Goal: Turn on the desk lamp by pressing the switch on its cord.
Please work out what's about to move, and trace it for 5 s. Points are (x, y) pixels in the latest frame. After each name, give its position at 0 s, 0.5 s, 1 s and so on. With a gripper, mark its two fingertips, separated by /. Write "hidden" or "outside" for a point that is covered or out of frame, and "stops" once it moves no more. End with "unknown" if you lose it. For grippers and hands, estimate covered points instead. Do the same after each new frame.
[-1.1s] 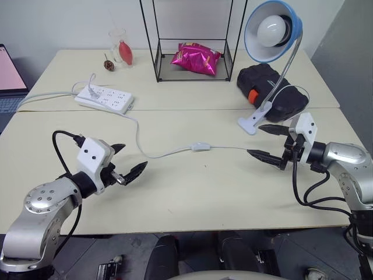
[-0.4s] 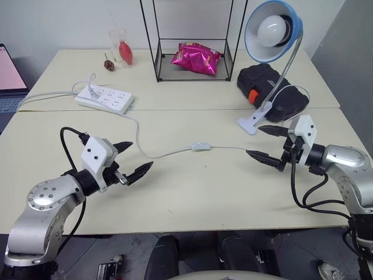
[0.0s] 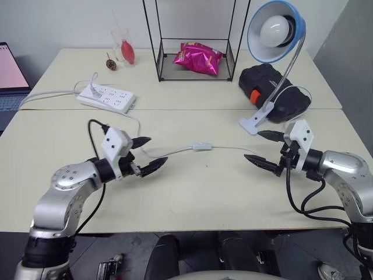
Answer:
white inline cord switch: (202, 146) (202, 146) (203, 145) (205, 141) (207, 137) (209, 134) (208, 135) (208, 136) (208, 136) (209, 133) (210, 131)
left gripper: (152, 138)/(168, 157) (189, 134)/(200, 147) (195, 139)/(205, 151) (198, 138)/(207, 148) (203, 135)/(209, 144) (206, 134)/(211, 141) (205, 134)/(210, 142) (205, 134)/(210, 142) (205, 134)/(210, 142) (205, 132)/(210, 140) (206, 130)/(211, 138)
right gripper: (256, 133)/(244, 155) (249, 142)/(234, 163) (252, 143)/(235, 166) (240, 146)/(228, 162) (224, 147)/(218, 156) (211, 144)/(210, 146) (206, 128)/(205, 130) (203, 128)/(203, 131) (203, 132)/(202, 135) (204, 131)/(204, 134) (206, 126)/(206, 128)

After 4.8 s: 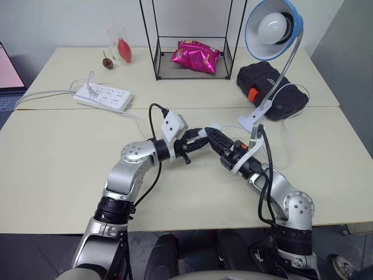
white inline cord switch: (210, 131) (210, 131) (210, 131) (210, 131) (210, 133) (210, 133) (211, 133) (210, 132) (202, 148) (199, 153) (199, 152)
left gripper: (206, 130)/(210, 138) (206, 131)/(211, 138) (206, 131)/(211, 139) (206, 131)/(211, 139) (207, 132)/(212, 140) (207, 132)/(212, 140) (207, 132)/(212, 140) (206, 132)/(211, 140) (199, 147)/(204, 153) (195, 150)/(202, 161) (192, 149)/(202, 166)
right gripper: (205, 127)/(205, 129) (207, 124)/(206, 126) (206, 126)/(206, 128) (206, 128)/(206, 130) (207, 126)/(207, 128) (208, 129)/(208, 131) (208, 130)/(208, 132) (209, 135)/(209, 138) (231, 150)/(221, 170) (241, 146)/(230, 172) (245, 141)/(234, 167)

